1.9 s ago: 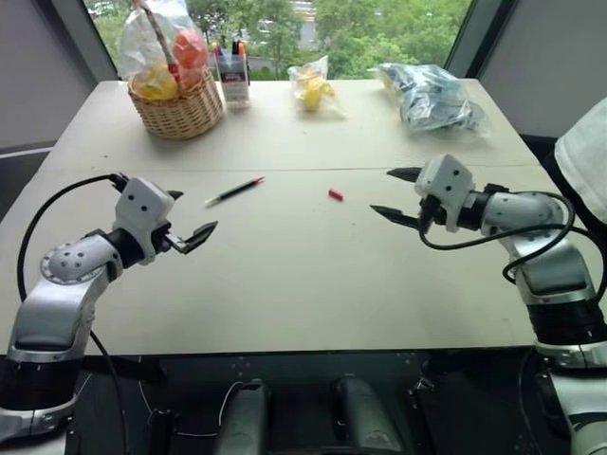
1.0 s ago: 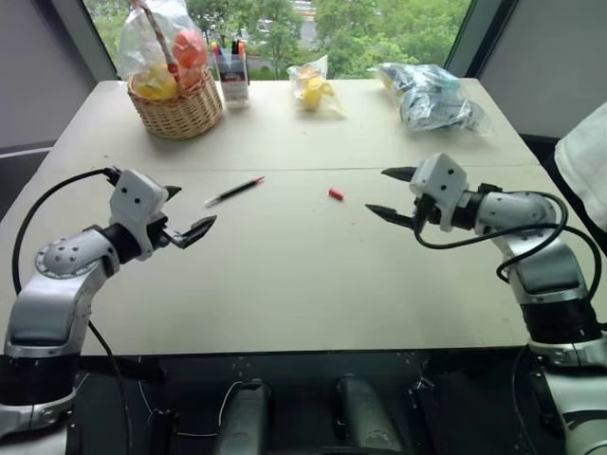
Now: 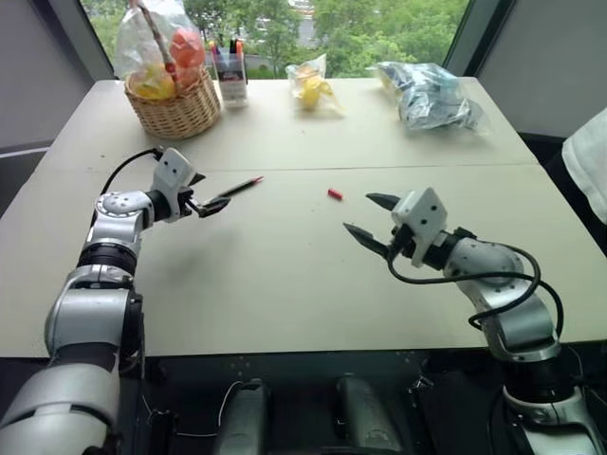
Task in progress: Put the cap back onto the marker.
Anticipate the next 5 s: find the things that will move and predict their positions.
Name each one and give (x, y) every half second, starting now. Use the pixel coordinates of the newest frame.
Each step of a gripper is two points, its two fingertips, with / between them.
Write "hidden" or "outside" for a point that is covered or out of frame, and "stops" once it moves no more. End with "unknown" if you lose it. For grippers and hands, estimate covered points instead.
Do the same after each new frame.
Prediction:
black marker with red tip: (234, 191) (234, 191) (237, 191) (242, 195) (246, 199) (259, 206) (262, 209) stops
left gripper: (206, 176)/(231, 198) (212, 186)/(238, 206) (223, 195)/(237, 205) (230, 200)/(237, 207) (231, 211)/(237, 218) (228, 220)/(235, 227) (237, 209)/(245, 216) (235, 194)/(256, 213) (253, 201)/(278, 221) (265, 201)/(281, 214) (265, 203)/(273, 209)
right gripper: (365, 195)/(342, 223) (374, 195)/(350, 222) (383, 194)/(357, 221) (383, 195)/(358, 222) (373, 195)/(351, 225) (367, 197)/(346, 227) (365, 197)/(344, 227) (358, 197)/(336, 227) (356, 197)/(333, 226) stops

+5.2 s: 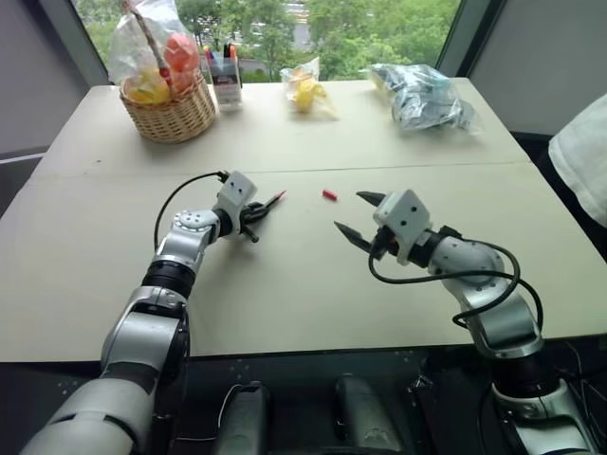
black marker with red tip: (262, 210) (230, 198) (214, 227) (214, 226) (210, 229) (207, 232) (204, 232) (211, 231) (221, 229) (230, 227) (232, 227)
red marker cap: (329, 194) (329, 194) (329, 194) (329, 194) (329, 194) (325, 195) (319, 195) (322, 208) (330, 227) (338, 246) (340, 250)
left gripper: (263, 204)/(269, 209) (230, 195)/(237, 202) (215, 224)/(222, 231) (215, 222)/(222, 230) (213, 225)/(219, 233) (210, 227)/(216, 234) (207, 227)/(213, 235) (213, 226)/(219, 234) (222, 224)/(229, 232) (232, 222)/(238, 230) (234, 222)/(239, 229)
right gripper: (356, 192)/(334, 222) (342, 178)/(328, 203) (336, 180)/(322, 202) (336, 183)/(320, 200) (335, 186)/(317, 203) (331, 191)/(317, 203) (325, 195)/(320, 201) (328, 206)/(324, 214) (336, 221)/(330, 234) (344, 236)/(336, 255) (341, 242)/(336, 255)

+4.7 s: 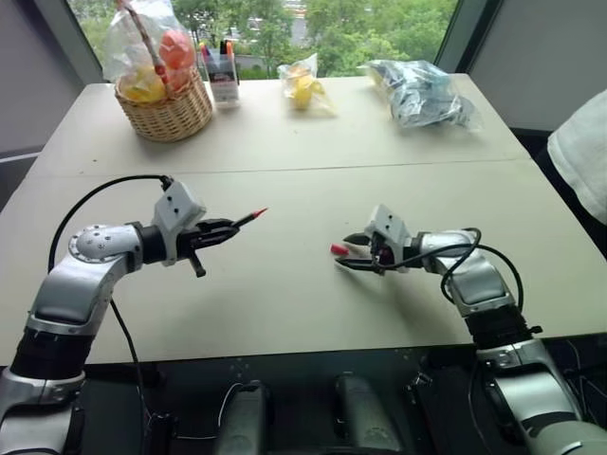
black marker with red tip: (232, 227) (231, 227) (245, 227) (260, 227) (260, 227) (261, 227) (263, 227) (267, 230) stops
red marker cap: (340, 250) (340, 249) (336, 235) (326, 223) (319, 222) (312, 222) (307, 222) (303, 227) stops
left gripper: (234, 222)/(240, 229) (233, 222)/(239, 229) (248, 222)/(252, 231) (264, 223)/(267, 231) (264, 223)/(267, 231) (264, 223)/(267, 231) (265, 223)/(269, 231) (269, 226)/(272, 234) (272, 226)/(274, 234) stops
right gripper: (342, 239)/(335, 260) (340, 245)/(337, 252) (335, 230)/(332, 239) (323, 218)/(322, 226) (316, 218)/(315, 226) (309, 217)/(308, 226) (304, 218)/(304, 226) (301, 223)/(301, 231) stops

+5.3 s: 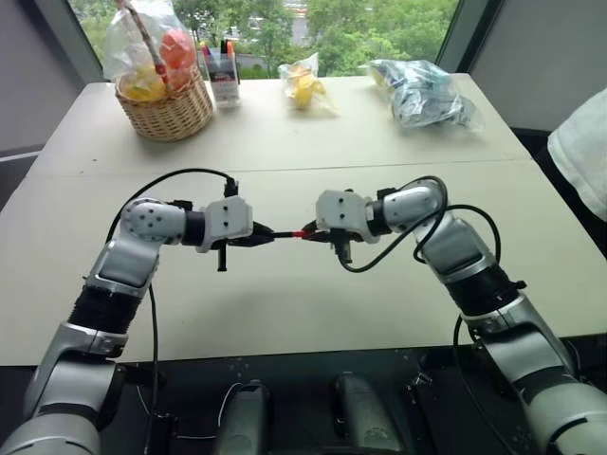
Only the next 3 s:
black marker with red tip: (270, 235) (270, 230) (272, 230) (264, 237) (219, 242) (164, 243) (157, 257)
red marker cap: (302, 234) (302, 228) (303, 228) (295, 231) (242, 225) (176, 218) (166, 234)
left gripper: (274, 231)/(275, 239) (273, 226)/(275, 234) (275, 226)/(276, 234) (267, 232)/(269, 241) (220, 237)/(225, 243) (163, 240)/(171, 243) (156, 255)/(164, 257)
right gripper: (302, 229)/(302, 238) (301, 223)/(300, 232) (301, 223)/(301, 232) (306, 218)/(306, 235) (317, 209)/(316, 238) (324, 207)/(318, 236) (322, 207)/(317, 236)

